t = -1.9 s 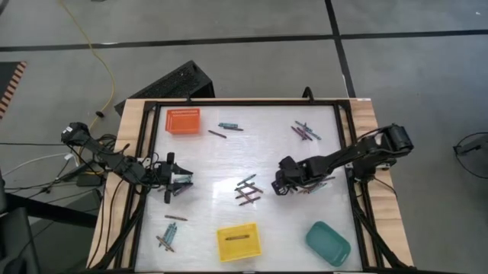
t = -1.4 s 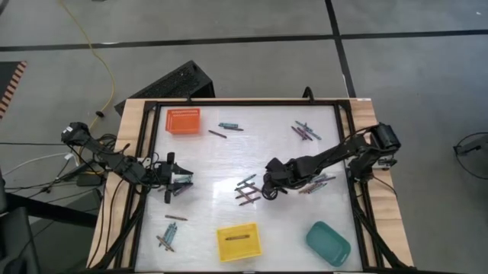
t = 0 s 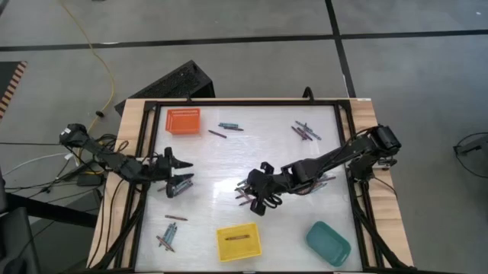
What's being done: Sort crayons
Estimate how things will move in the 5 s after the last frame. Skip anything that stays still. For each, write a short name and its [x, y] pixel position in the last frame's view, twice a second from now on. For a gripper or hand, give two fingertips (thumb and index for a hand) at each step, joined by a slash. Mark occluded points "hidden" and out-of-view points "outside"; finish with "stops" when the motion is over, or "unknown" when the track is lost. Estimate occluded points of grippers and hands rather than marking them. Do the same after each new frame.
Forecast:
purple crayon: [237, 189] [223, 177] [216, 170] [217, 176] [219, 180] [213, 163] [198, 137] [184, 118] hidden [183, 123] [182, 123]
left gripper: [193, 164]/[194, 175] [200, 164]/[198, 175] [219, 169]/[217, 181] [230, 175]/[229, 186] [228, 179]/[228, 185] [218, 163]/[218, 166] [200, 138]/[200, 140] [183, 117]/[184, 120] [183, 116]/[186, 121] [183, 116]/[187, 124] [187, 119]/[190, 128]
right gripper: [237, 187]/[236, 190] [221, 177]/[221, 179] [215, 169]/[215, 171] [215, 176]/[215, 178] [217, 178]/[217, 180] [226, 169]/[223, 176] [234, 164]/[230, 176] [238, 170]/[235, 182] [239, 170]/[237, 181] [238, 160]/[235, 170] [231, 149]/[228, 159]

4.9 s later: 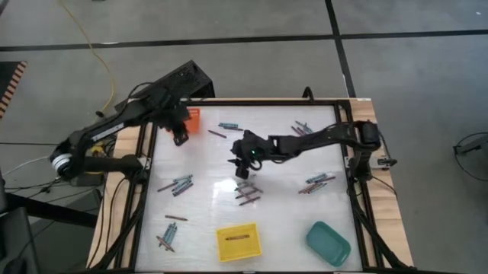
left gripper: [185, 116]/[188, 125] [196, 132]/[197, 142] [207, 137]/[206, 147] [217, 128]/[215, 138] [222, 126]/[219, 137] [221, 126]/[218, 136] [220, 126]/[217, 135] [221, 122]/[218, 131] [221, 120]/[217, 129] [226, 121]/[218, 129] [225, 123]/[218, 130]
right gripper: [230, 150]/[227, 161] [234, 143]/[231, 153] [241, 154]/[238, 164] [259, 187]/[258, 197] [276, 205]/[276, 216] [279, 209]/[279, 220] [278, 209]/[278, 220] stops
human hand: outside outside outside outside outside outside outside [190, 272]/[195, 264] [190, 270]/[195, 262] [198, 268]/[203, 260] [204, 269]/[210, 260]

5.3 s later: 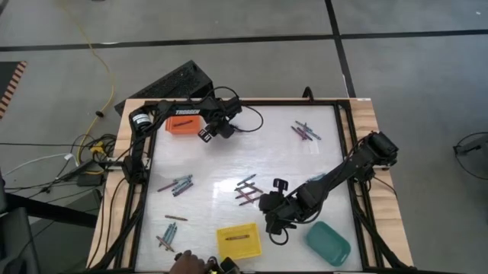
left gripper: [223, 125]/[217, 131] [222, 126]/[218, 129] [216, 122]/[214, 124] [208, 114]/[207, 116] [201, 108]/[199, 111] [196, 110]/[194, 115] [190, 111]/[189, 118] [205, 125]/[204, 134] [212, 174]/[209, 183] [201, 204]/[198, 213] [193, 217]/[189, 226]
right gripper: [277, 206]/[277, 217] [277, 206]/[277, 217] [277, 207]/[277, 218] [278, 209]/[278, 219] [279, 210]/[279, 220] [279, 208]/[278, 218] [279, 206]/[278, 217] [270, 190]/[271, 200] [257, 173]/[260, 182] [250, 172]/[254, 181] [247, 175]/[250, 182]

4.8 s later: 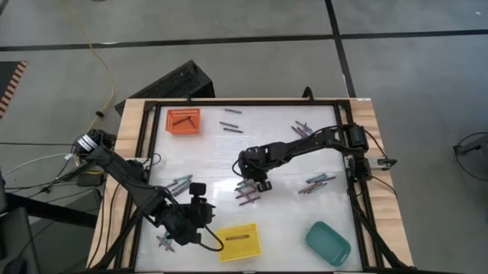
teal crayon: [246, 180] [245, 180] [242, 177] [245, 175] [259, 182] [282, 212] hidden hidden hidden hidden hidden
left gripper: [193, 217]/[189, 226] [192, 218]/[188, 227] [192, 217]/[188, 227] [191, 217]/[188, 226] [191, 216]/[188, 225] [193, 213]/[189, 223] [200, 207]/[197, 216] [207, 197]/[203, 206] [215, 174]/[212, 183] [221, 139]/[219, 149] [224, 123]/[221, 132]
right gripper: [247, 174]/[251, 182] [246, 175]/[249, 181] [247, 175]/[249, 178] [250, 173]/[252, 176] [266, 180]/[266, 183] [297, 216]/[297, 219] [325, 239]/[325, 242] [329, 239]/[327, 243] [331, 239]/[327, 244] [325, 233]/[319, 241] [312, 222]/[306, 231]

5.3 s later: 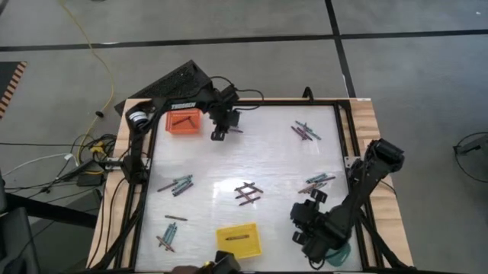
purple crayon: [233, 130] [233, 130] [233, 130] [233, 131] [234, 138] [234, 154] [239, 170] [245, 186] stops
left gripper: [227, 121]/[224, 130] [228, 119]/[225, 129] [227, 121]/[224, 130] [227, 122]/[224, 131] [230, 128]/[226, 137] [232, 145]/[228, 154] [235, 163]/[232, 172] [239, 181]/[236, 190] [238, 181]/[236, 189] [237, 182]/[235, 188] [230, 169]/[230, 172]

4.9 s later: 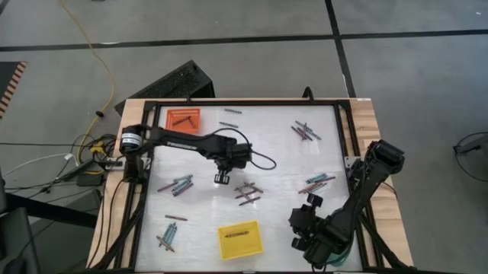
purple crayon: [245, 186] hidden hidden [181, 120] [181, 121] hidden hidden [183, 122] stops
left gripper: [235, 178]/[234, 181] [213, 134]/[212, 137] [192, 114]/[191, 117] [183, 115]/[184, 118] [183, 116]/[184, 122] [186, 116]/[188, 125] [194, 124]/[195, 133] [202, 154]/[201, 163] [192, 175]/[191, 184] [189, 180]/[188, 190] [187, 185]/[185, 195]
right gripper: [304, 219]/[299, 228] [304, 219]/[299, 228] [304, 220]/[298, 229] [302, 218]/[296, 227] [300, 216]/[295, 225] [294, 209]/[289, 218] [279, 191]/[275, 200] [252, 151]/[248, 160] [244, 124]/[240, 133] [242, 124]/[237, 133] [239, 124]/[235, 132]

